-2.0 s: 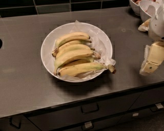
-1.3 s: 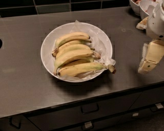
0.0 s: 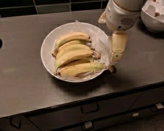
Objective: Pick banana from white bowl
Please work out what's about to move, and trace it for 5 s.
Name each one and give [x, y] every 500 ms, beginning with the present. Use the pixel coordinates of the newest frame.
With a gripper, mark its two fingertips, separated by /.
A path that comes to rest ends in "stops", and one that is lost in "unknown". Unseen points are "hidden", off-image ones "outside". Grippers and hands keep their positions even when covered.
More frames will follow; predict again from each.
robot gripper: [99, 22]/[112, 63] [91, 23]/[106, 63] [87, 24]/[102, 63] [85, 23]/[100, 61] [81, 25]/[97, 61] [79, 29]/[94, 63] [78, 34]/[92, 65] [77, 36]/[90, 65] [75, 39]/[86, 64] [75, 40]/[85, 64] [75, 42]/[84, 63]

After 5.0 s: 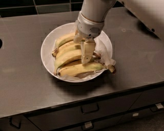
yellow banana: [71, 57] [71, 57] [71, 57] [71, 57] [71, 57] [71, 57] [71, 57] [72, 57] [72, 56] [72, 53] [72, 49]
robot gripper: [75, 42]/[84, 63] [76, 43]/[84, 62] [76, 46]/[83, 62] [77, 48]/[83, 61] [77, 48]/[83, 61] [77, 49]/[82, 61] [77, 50]/[81, 59] [77, 50]/[81, 59] [77, 48]/[81, 57] [77, 44]/[82, 54] [78, 38]/[84, 49]

